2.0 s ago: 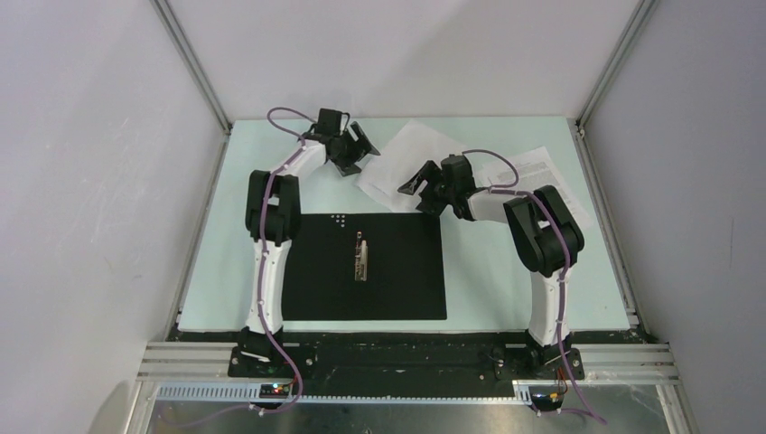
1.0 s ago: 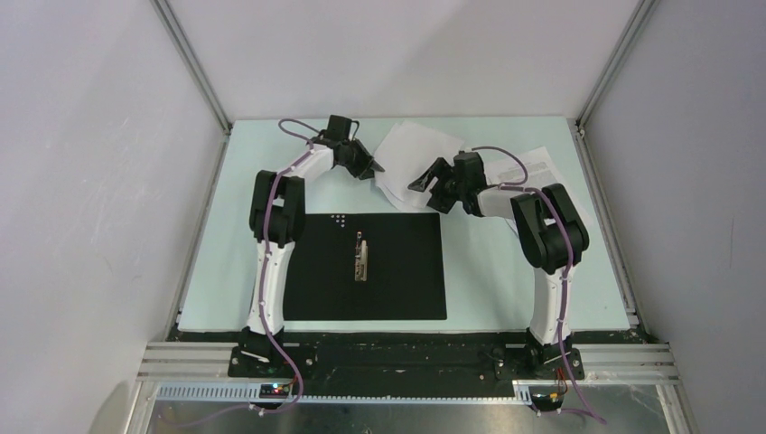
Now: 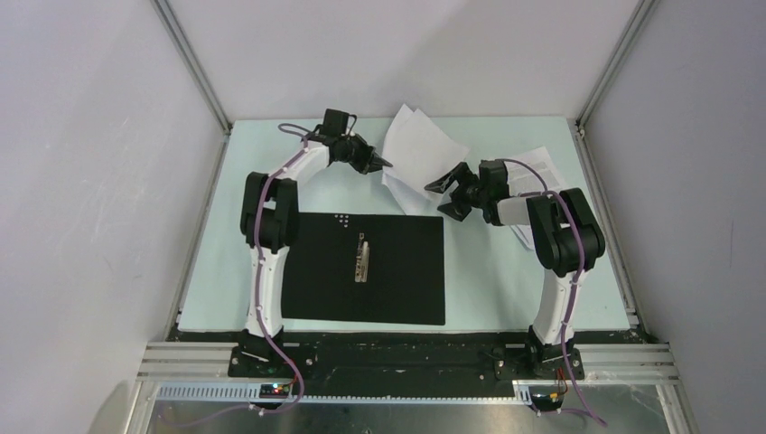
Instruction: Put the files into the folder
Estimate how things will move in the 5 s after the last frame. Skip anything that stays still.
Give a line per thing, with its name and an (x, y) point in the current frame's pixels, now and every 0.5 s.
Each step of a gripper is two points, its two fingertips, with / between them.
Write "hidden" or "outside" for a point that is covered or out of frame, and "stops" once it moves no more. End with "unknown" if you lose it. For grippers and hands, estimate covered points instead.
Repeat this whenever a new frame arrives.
blank white paper stack: (421, 159) (417, 155) (411, 162) (414, 186) (416, 203) (422, 208) (426, 223) (428, 245) (428, 256) stops
robot's left gripper: (392, 166)/(392, 166) (391, 160)/(391, 160) (382, 156)/(382, 156) (381, 197)/(381, 197) (383, 213)/(383, 213) (389, 215)/(389, 215) (375, 232)/(388, 218) (383, 252)/(383, 252) (396, 277)/(396, 277) (390, 287)/(390, 287) (387, 285)/(389, 285)
robot's right gripper: (426, 187)/(438, 207) (430, 183)/(439, 204) (438, 180)/(446, 202) (443, 194)/(448, 217) (440, 202)/(445, 225) (429, 210)/(432, 223) (440, 225)/(440, 225) (449, 258)/(449, 258) (448, 261)/(448, 261) (446, 253)/(458, 262) (446, 265)/(446, 265)

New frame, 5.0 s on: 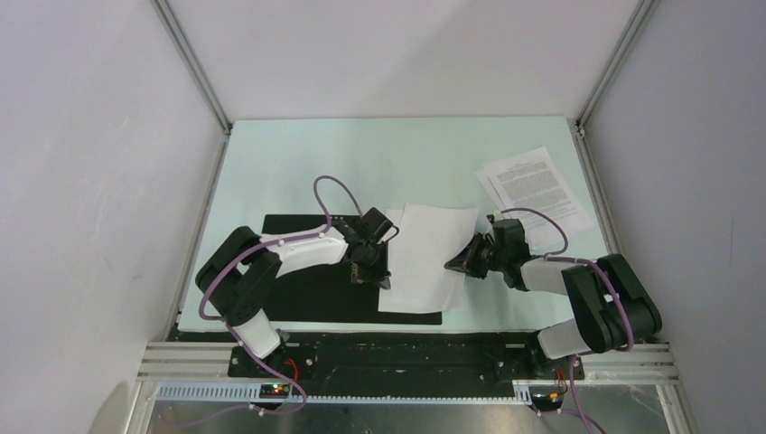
blank white paper stack: (427, 258) (420, 265) (411, 270) (404, 272) (402, 266) stops
robot's left gripper: (387, 285)/(389, 285) (350, 264)/(350, 264) (334, 286)/(334, 286) (340, 282)/(340, 282) stops
robot's right gripper: (446, 264)/(446, 264) (441, 270)/(441, 270) (432, 273)/(432, 273) (424, 278)/(424, 278) (422, 272)/(422, 272) (417, 268)/(429, 276) (426, 252)/(446, 266) (431, 228)/(450, 241) (437, 238)/(449, 243) (443, 248)/(444, 248) (435, 242)/(455, 247)

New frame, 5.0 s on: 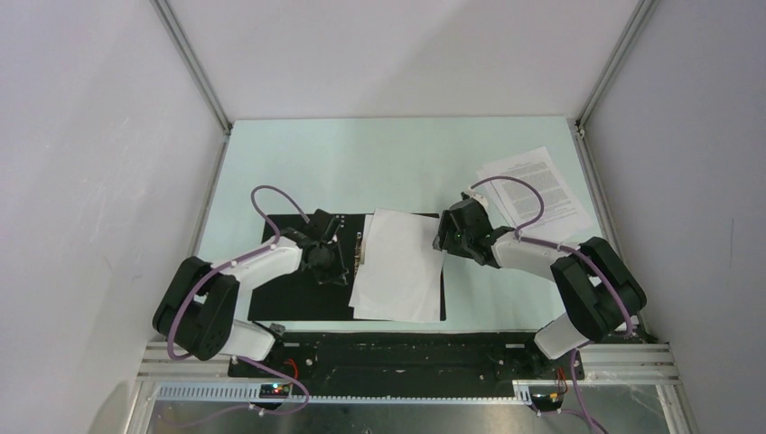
robot's right gripper: (435, 243)/(454, 248) (434, 222)/(456, 230) (424, 219)/(446, 227) (419, 224)/(442, 230) (418, 220)/(442, 226) (420, 226)/(445, 231) (421, 280)/(442, 280) (418, 328)/(427, 327) (417, 327)/(425, 325) (416, 320)/(424, 319) (415, 317)/(423, 316)

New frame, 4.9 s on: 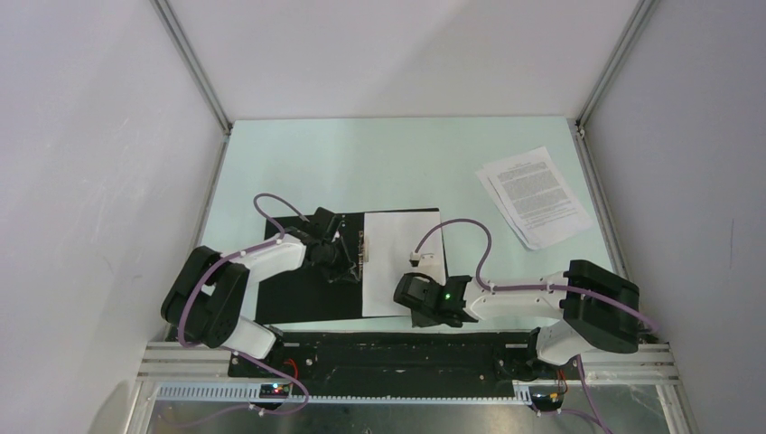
printed paper stack: (535, 197) (535, 197) (535, 197) (535, 197) (535, 197) (535, 196) (531, 195) (506, 196) (496, 201) (488, 205) (486, 209)
robot's left gripper: (357, 279)/(357, 279) (357, 279)/(357, 279) (352, 275)/(357, 273) (356, 247)/(365, 243) (360, 240)/(369, 236) (361, 239)/(369, 234) (370, 228)/(383, 216) (416, 214)/(430, 192) (438, 219)/(450, 197) (443, 228)/(457, 206) (453, 225)/(465, 207)
robot's right gripper: (415, 318)/(423, 317) (414, 317)/(423, 315) (434, 262)/(460, 269) (509, 236)/(522, 266) (543, 232)/(541, 263) (542, 220)/(535, 247) (527, 238)/(527, 238) (511, 228)/(511, 228) (501, 236)/(501, 236) stops

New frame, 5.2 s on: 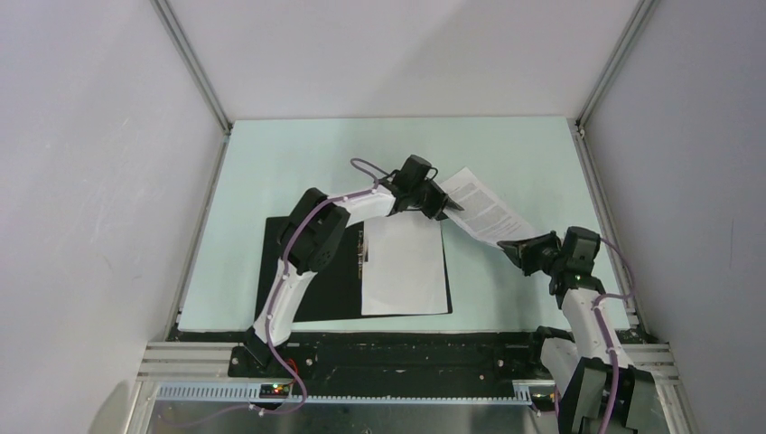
printed paper stack: (486, 211) (453, 206) (429, 208) (415, 212) (417, 214) (419, 218) (415, 223) (414, 253) (412, 256) (407, 256) (405, 258)
robot's left gripper: (460, 214)/(463, 210) (443, 202)/(443, 202) (415, 191)/(415, 191) (403, 203)/(403, 203) (397, 205)/(397, 205) (397, 205)/(397, 205) (374, 209)/(395, 212) (359, 229)/(385, 226) (328, 256)/(340, 251) (331, 267)/(339, 261) (333, 266)/(341, 260)
robot's right gripper: (499, 243)/(499, 243) (490, 223)/(499, 245) (485, 166)/(489, 175) (455, 186)/(448, 180) (453, 214)/(444, 202) (449, 234)/(444, 226) (436, 223)/(436, 223) (432, 251)/(432, 251) (430, 252)/(430, 252) (424, 251)/(424, 251) (417, 250)/(425, 252)

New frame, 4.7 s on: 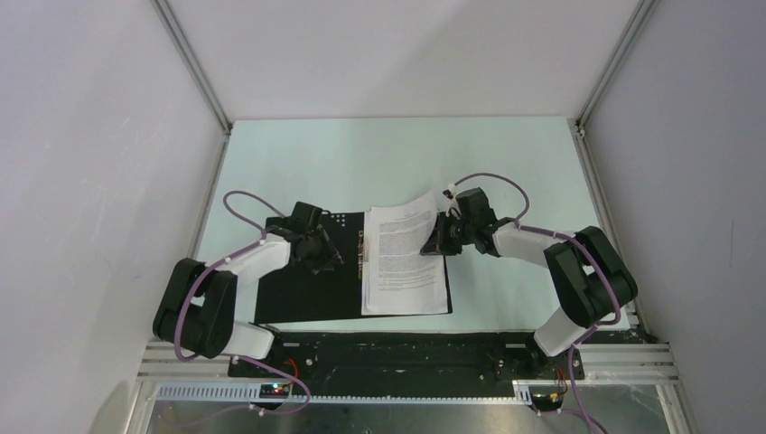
robot's right gripper: (421, 252)/(421, 252) (420, 252)/(436, 255) (416, 253)/(439, 254) (418, 258)/(444, 259) (421, 255)/(448, 256) (419, 254)/(446, 256) (417, 255)/(444, 256) (416, 256)/(444, 256) (420, 252)/(448, 255) (419, 272)/(447, 275) (416, 271)/(444, 275)

